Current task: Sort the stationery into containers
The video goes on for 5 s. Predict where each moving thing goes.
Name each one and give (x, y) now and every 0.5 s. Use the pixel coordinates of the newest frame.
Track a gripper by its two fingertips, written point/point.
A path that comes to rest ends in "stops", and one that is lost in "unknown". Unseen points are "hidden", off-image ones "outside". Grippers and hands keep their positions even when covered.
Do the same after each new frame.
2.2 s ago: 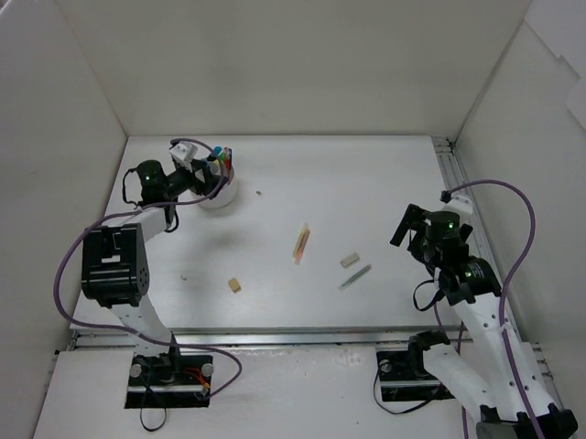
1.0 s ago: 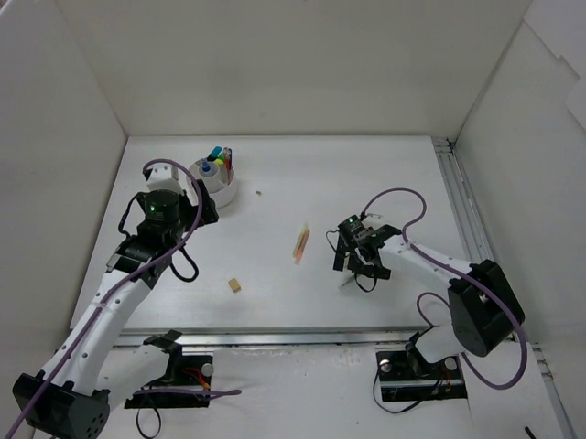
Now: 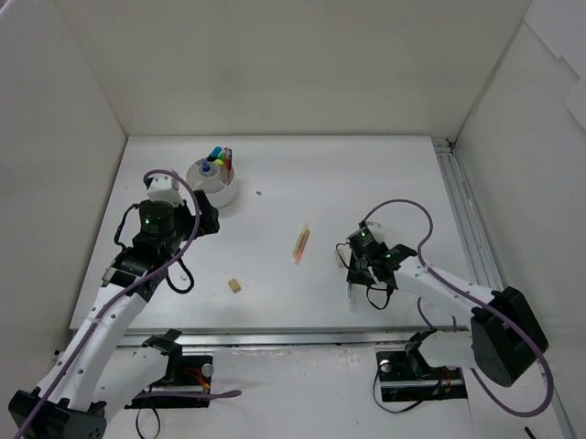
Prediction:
grey-green highlighter pen: (350, 285) (316, 274) (304, 266) (294, 256) (284, 245) (275, 235) (270, 229) (265, 226) (268, 233) (271, 240) (282, 251)
robot's left gripper: (182, 217)/(215, 211) (240, 223)/(265, 236) (266, 232)/(286, 242) (276, 231)/(287, 236) (285, 230)/(286, 231) (270, 219)/(271, 219) (242, 215)/(243, 215) (256, 210)/(257, 210) (260, 216)/(261, 216) (260, 219)/(265, 219) (239, 218)/(268, 232)
robot's right gripper: (349, 280)/(350, 280) (313, 271)/(314, 270) (296, 261)/(297, 260) (286, 251)/(287, 250) (284, 246)/(286, 243) (282, 251)/(304, 233) (284, 243)/(308, 243) (264, 269)/(281, 244) (267, 255)/(272, 247) (275, 255)/(276, 254) (290, 266)/(291, 265)

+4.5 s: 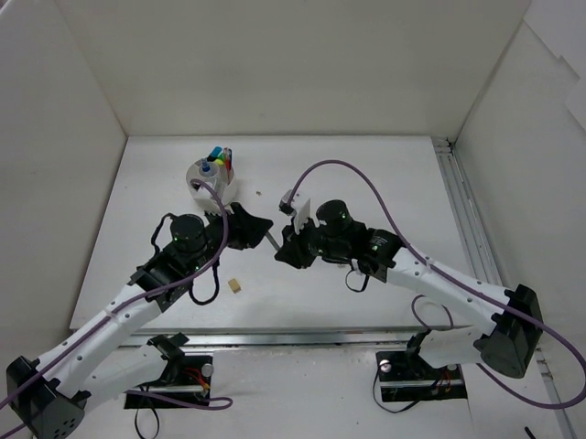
grey-green highlighter pen: (272, 241) (282, 251) (290, 260) (288, 258) (289, 259) hidden hidden hidden (267, 238) hidden hidden
robot's left gripper: (257, 219)/(269, 220) (238, 219)/(267, 235) (265, 247)/(279, 279) (283, 253)/(289, 271) (280, 243)/(291, 274) (275, 241)/(286, 275) (290, 253)/(293, 271) (291, 267)/(291, 269) (280, 243)/(281, 244) (240, 197)/(241, 198) (230, 172)/(231, 173)
robot's right gripper: (275, 256)/(276, 255) (291, 267)/(292, 267) (295, 277)/(297, 278) (289, 275)/(290, 276) (291, 275)/(292, 276) (297, 282)/(298, 282) (291, 281)/(293, 281) (293, 276)/(294, 276) (285, 253)/(307, 254) (314, 230)/(338, 231) (319, 226)/(343, 226)

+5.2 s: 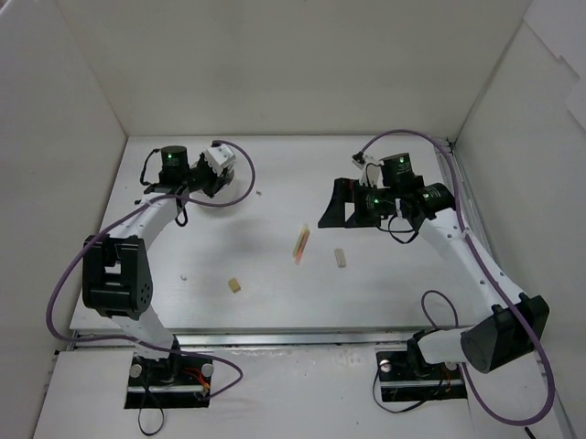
yellow highlighter pen: (300, 241) (300, 241) (300, 241) (300, 241) (300, 241) (300, 241) (300, 241) (299, 240) (285, 236) (271, 233) (267, 231)
robot's left gripper: (230, 178)/(231, 178) (227, 174)/(228, 175) (226, 172)/(226, 173) (223, 171)/(225, 173) (221, 170)/(227, 177) (208, 157)/(229, 178) (192, 160)/(221, 169) (206, 213)/(236, 218) (208, 222)/(238, 227) (210, 225)/(241, 229) (244, 237)/(268, 259)
robot's right gripper: (319, 224)/(343, 225) (319, 224)/(343, 224) (318, 225)/(342, 225) (318, 225)/(341, 224) (317, 224)/(340, 224) (318, 222)/(343, 223) (313, 239)/(344, 238) (297, 250)/(326, 249) (295, 251)/(323, 249) (306, 260)/(311, 259) (303, 267)/(304, 267)

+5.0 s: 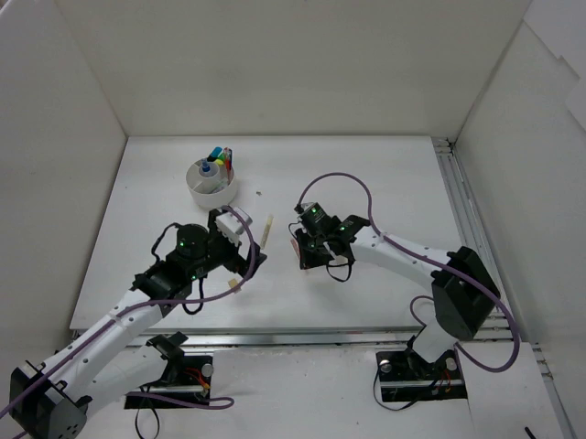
orange highlighter pen: (299, 256) (299, 275) hidden hidden (239, 219) hidden (220, 176) (217, 183) stops
robot's left gripper: (241, 234)/(266, 255) (280, 258)/(288, 292) (296, 274)/(297, 288) (297, 280)/(298, 281) (265, 233)/(266, 234) (214, 168)/(215, 169) (226, 167)/(227, 168) (223, 176)/(223, 177) (224, 170)/(225, 171) (225, 173)/(226, 175) (217, 159)/(228, 184)
robot's right gripper: (303, 267)/(304, 266) (301, 294)/(302, 294) (298, 292)/(299, 292) (295, 284)/(300, 283) (301, 257)/(327, 251) (317, 242)/(345, 237) (320, 237)/(347, 231) (316, 238)/(342, 232) stops

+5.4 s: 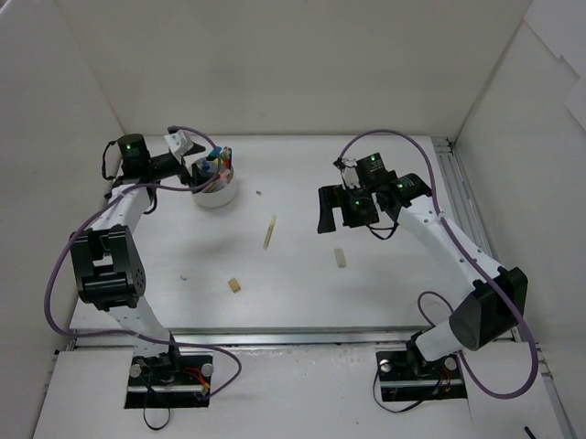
yellow highlighter pen: (270, 232) (270, 232) (270, 232) (270, 232) (270, 232) (270, 232) hidden (270, 232) (270, 232) (268, 231) (255, 213)
robot's left gripper: (208, 151)/(222, 175) (169, 123)/(204, 131) (144, 196)/(179, 179) (216, 200)/(250, 201) (261, 198)/(290, 205) (262, 211)/(290, 218) (245, 221)/(275, 229) (253, 209)/(281, 214) (264, 220)/(280, 223) (272, 224)/(273, 224) (270, 213)/(271, 213)
robot's right gripper: (319, 231)/(346, 226) (344, 228)/(377, 229) (370, 226)/(404, 235) (360, 238)/(392, 244) (354, 245)/(386, 246) (354, 247)/(387, 247) (356, 251)/(388, 251) (355, 254)/(387, 253) (354, 255)/(386, 255) (356, 254)/(388, 255) (359, 252)/(391, 254)

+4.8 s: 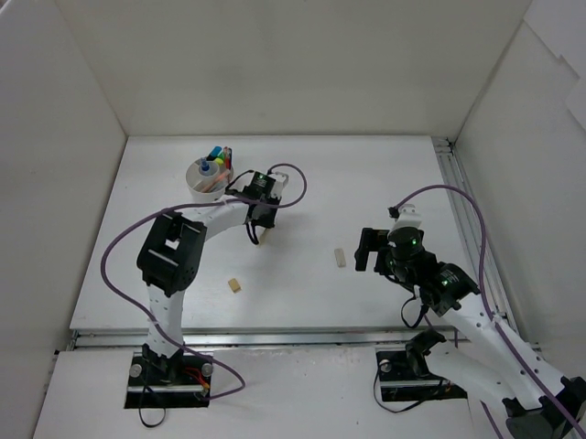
yellow highlighter pen: (266, 230) (238, 190) (219, 181) (214, 181) (215, 181) (215, 182) (214, 183) hidden hidden hidden (217, 185)
robot's left gripper: (272, 224)/(273, 224) (246, 181)/(247, 181) (218, 171)/(218, 171) (219, 172)/(219, 172) (222, 159)/(222, 160) (225, 165)/(225, 165) (221, 169)/(221, 169) (218, 174)/(222, 179) (211, 153)/(224, 176) (210, 131)/(213, 145) (218, 140)/(247, 145)
robot's right gripper: (356, 254)/(388, 255) (362, 249)/(395, 252) (353, 226)/(385, 228) (342, 221)/(374, 220) (339, 219)/(371, 217) (337, 216)/(369, 214) (330, 214)/(362, 211) (328, 214)/(359, 210) (328, 214)/(358, 209) (338, 221)/(369, 220) (348, 230)/(378, 230)

